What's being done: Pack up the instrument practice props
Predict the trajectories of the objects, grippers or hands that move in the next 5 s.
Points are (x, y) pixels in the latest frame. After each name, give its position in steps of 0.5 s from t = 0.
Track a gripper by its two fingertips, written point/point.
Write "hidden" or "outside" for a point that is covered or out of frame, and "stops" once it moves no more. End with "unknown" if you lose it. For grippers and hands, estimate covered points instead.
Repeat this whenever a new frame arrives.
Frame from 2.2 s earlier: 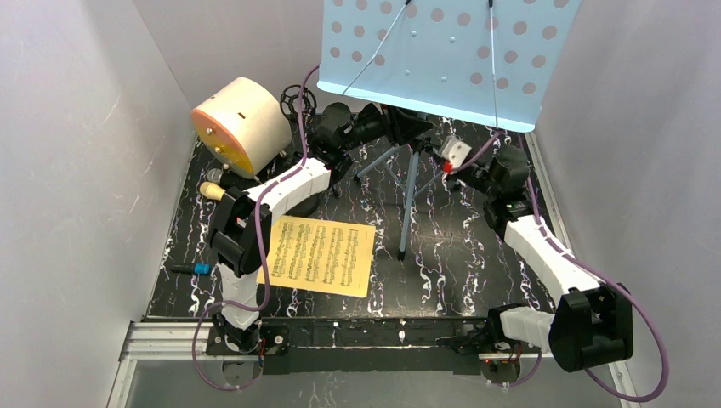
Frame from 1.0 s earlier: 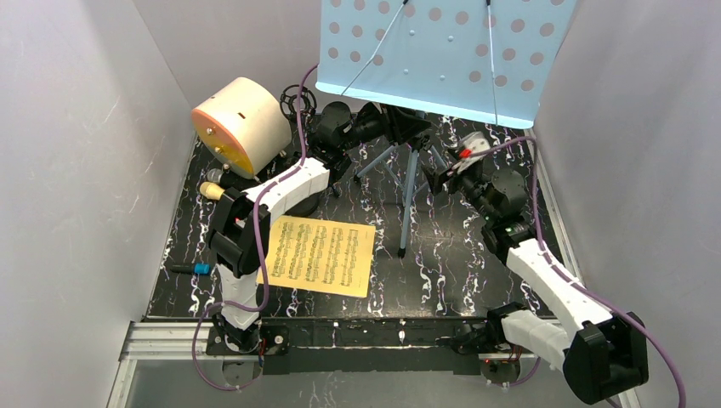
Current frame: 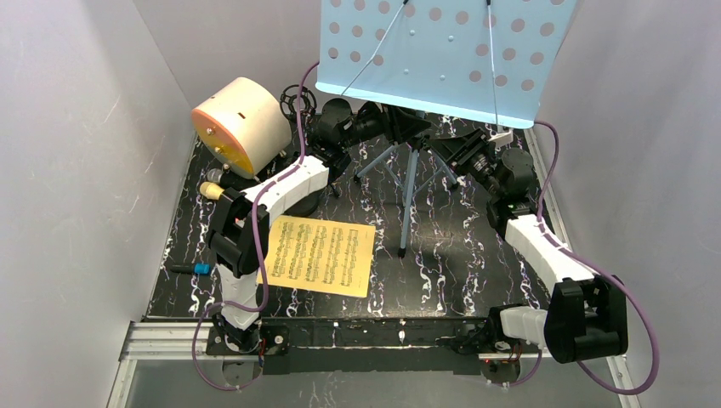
robot's right gripper: (429, 140)/(433, 146) (425, 145)/(426, 145) (428, 146)/(428, 146) (428, 141)/(428, 141) (425, 154)/(440, 134) (421, 154)/(439, 149) (431, 137)/(437, 143) (427, 144)/(427, 144) (425, 150)/(435, 140) (404, 184)/(417, 170) (398, 181)/(402, 176)

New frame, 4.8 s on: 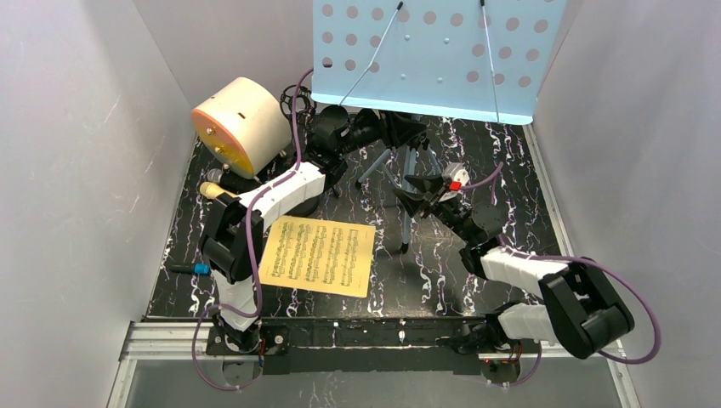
robot's right gripper: (394, 187)/(406, 176) (404, 175)/(404, 175) (406, 172)/(410, 169) (407, 181)/(421, 174) (407, 178)/(408, 178) (405, 179)/(407, 178) (409, 185)/(411, 184) (412, 184)/(414, 183) (412, 181)/(413, 179) (410, 168)/(412, 167) (414, 171)/(428, 161)

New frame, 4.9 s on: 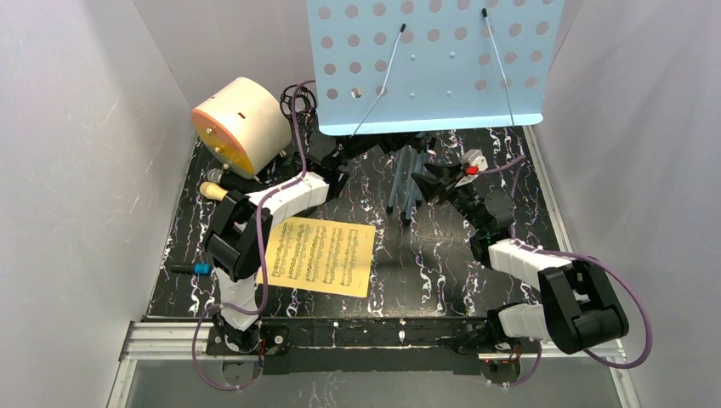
light blue perforated music stand: (430, 78) (425, 75) (424, 74) (429, 71) (434, 87) (437, 122) (436, 152) (432, 174) (442, 181) stops
robot's left gripper: (425, 119)/(427, 123) (423, 116)/(425, 120) (422, 114)/(425, 118) (424, 111)/(427, 114) (429, 129)/(432, 130) (437, 168)/(440, 167) (432, 197)/(435, 195) (430, 193)/(433, 190) (426, 201)/(432, 195) (402, 199)/(412, 190) (346, 171)/(370, 167)
robot's right gripper: (412, 172)/(424, 163) (399, 167)/(424, 150) (393, 158)/(417, 146) (395, 159)/(410, 152) (398, 192)/(411, 187) (407, 229)/(419, 229) (417, 246)/(431, 250) (421, 238)/(435, 243) (430, 233)/(443, 238) (436, 225)/(461, 237) (460, 193)/(489, 203)

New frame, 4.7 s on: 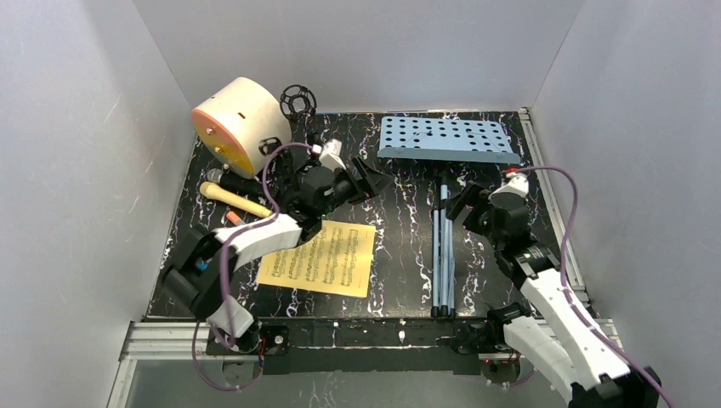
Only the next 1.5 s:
robot's left gripper: (375, 184)/(391, 177) (275, 166)/(309, 164) (211, 199)/(250, 195) (193, 214)/(231, 206)
robot's right gripper: (448, 202)/(474, 213) (489, 187)/(522, 195) (511, 192)/(548, 202) (507, 197)/(545, 204)

